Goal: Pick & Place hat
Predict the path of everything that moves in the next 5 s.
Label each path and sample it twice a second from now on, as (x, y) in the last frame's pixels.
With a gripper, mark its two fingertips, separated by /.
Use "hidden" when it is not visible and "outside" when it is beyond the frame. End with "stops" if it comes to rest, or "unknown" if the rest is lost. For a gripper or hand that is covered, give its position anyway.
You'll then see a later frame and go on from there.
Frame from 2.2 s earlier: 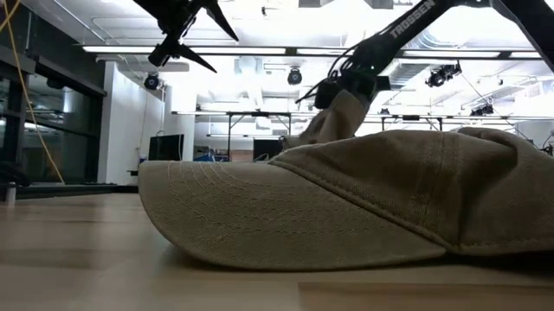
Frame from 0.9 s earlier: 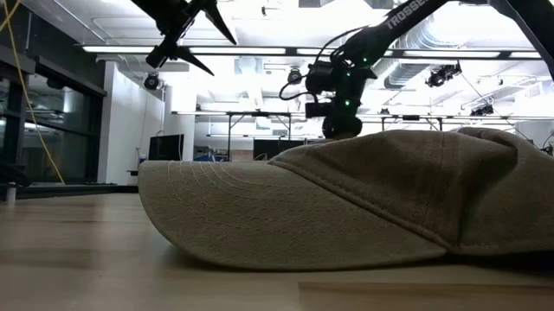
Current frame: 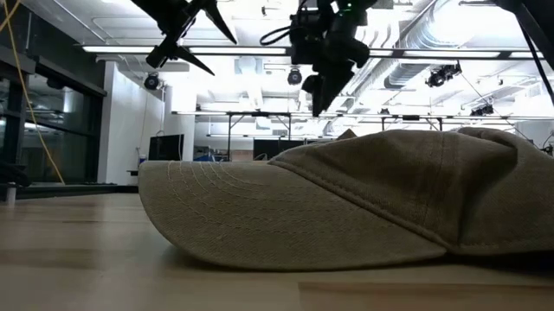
beige baseball cap: (322, 164) (322, 164) (322, 164) (314, 162) (295, 158) (280, 161) hidden hidden hidden hidden hidden
robot's left gripper: (217, 69)/(236, 43) (213, 73)/(233, 48) (213, 73)/(233, 47) (213, 73)/(233, 47) (213, 73)/(233, 47) (213, 72)/(233, 47) (213, 72)/(233, 47) (214, 72)/(233, 46) (214, 71)/(233, 44) (198, 70)/(217, 44) (191, 72)/(211, 46)
robot's right gripper: (324, 109)/(315, 116) (325, 149)/(311, 144) (322, 155)/(314, 152) (312, 150)/(311, 150) (307, 143)/(307, 143) (301, 145)/(300, 145) (307, 150)/(294, 144) (310, 117)/(303, 108) (349, 93)/(345, 96) (407, 138)/(400, 138) (415, 163)/(407, 154)

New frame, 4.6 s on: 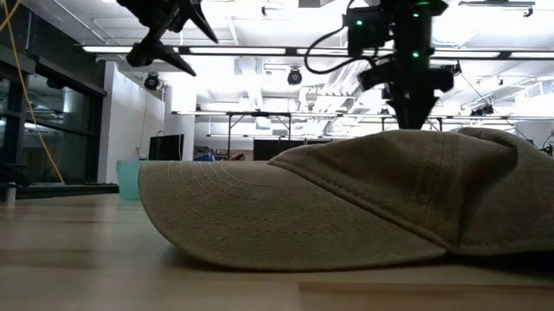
dark gray baseball cap: hidden hidden hidden hidden hidden hidden hidden hidden (384, 145) (372, 123) (344, 83)
robot's left gripper: (198, 68)/(217, 42) (191, 71)/(211, 45) (191, 71)/(211, 46) (191, 72)/(210, 47) (187, 76)/(206, 52) (186, 76)/(206, 52) (186, 76)/(206, 52) (185, 77)/(205, 53) (185, 77)/(205, 52) (189, 73)/(209, 48) (203, 63)/(222, 37)
robot's right gripper: (412, 143)/(405, 141) (413, 163)/(405, 153) (417, 184)/(411, 172) (413, 184)/(410, 172) (405, 186)/(403, 174) (402, 197)/(401, 183) (402, 192)/(401, 179) (397, 183)/(397, 182) (391, 131)/(391, 131) (400, 89)/(400, 89) (375, 51)/(376, 51)

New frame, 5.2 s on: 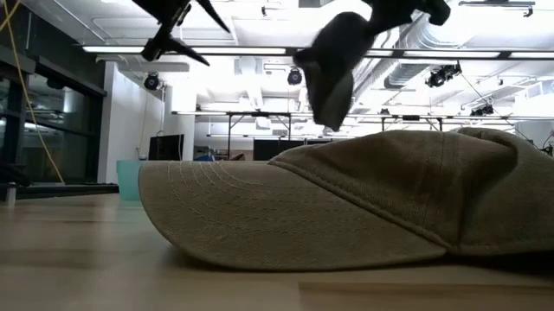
dark gray baseball cap: (333, 69) (299, 25) (284, 7) (277, 3) (268, 1) (256, 1) (246, 1) (243, 0) (238, 0) (243, 1) (237, 5)
robot's left gripper: (212, 58)/(229, 31) (235, 46)/(249, 16) (255, 16)/outside (267, 9)/outside outside outside outside outside outside outside outside
robot's right gripper: (366, 36)/(367, 36) outside outside outside outside outside outside outside outside outside outside

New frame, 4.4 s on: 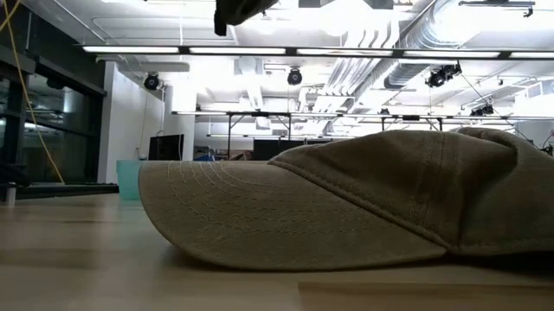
dark gray baseball cap: (244, 1) (237, 5) (231, 8) (208, 20) (182, 41) (179, 80) (182, 90) (185, 105) (188, 124) (189, 127) (179, 127)
robot's left gripper: outside outside (255, 1)/(255, 1) (211, 2)/(211, 2) (190, 32)/(190, 32) (187, 70)/(187, 70) (189, 84)/(189, 84) (192, 86)/(192, 86) (194, 109)/(194, 109) (193, 114)/(193, 114) (182, 113)/(182, 113)

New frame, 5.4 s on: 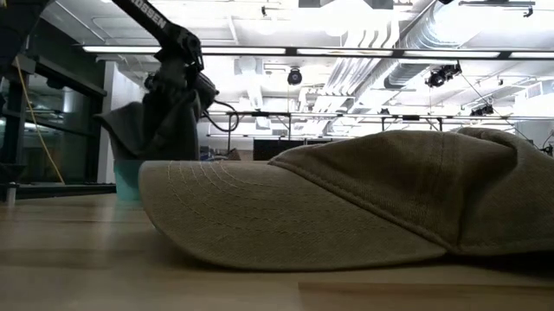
dark gray baseball cap: (156, 140) (188, 149) (199, 160) (199, 167) (198, 173) (199, 174) (199, 175) (199, 175) (198, 178) hidden hidden
robot's left gripper: (147, 140)/(147, 140) (195, 143)/(195, 143) (204, 158)/(204, 158) (204, 161)/(206, 160) (199, 156)/(206, 162) (209, 153)/(219, 159) (216, 139)/(232, 143) (218, 143)/(219, 143) (207, 163)/(207, 163) (199, 195)/(199, 195) (209, 176)/(209, 176)

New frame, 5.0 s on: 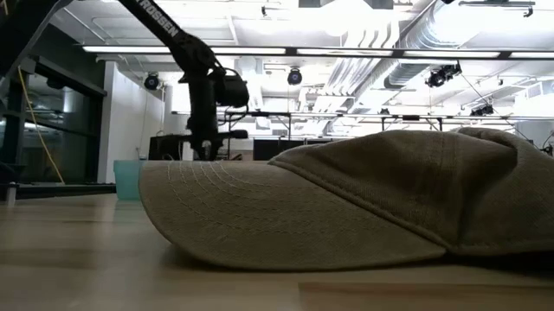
khaki baseball cap with stitched brim: (368, 200) (368, 200) (368, 200) (368, 200) (368, 200) (368, 200) (368, 200) (368, 200) (374, 202) (379, 204) (379, 208)
robot's left gripper: (209, 176)/(209, 176) (222, 127)/(222, 127) (223, 73)/(223, 73) (189, 67)/(189, 67) (148, 79)/(149, 79) (88, 98)/(149, 44) (116, 178)/(204, 105) (129, 240)/(218, 159) (186, 244)/(252, 164) (230, 218)/(261, 179) (251, 191)/(252, 190)

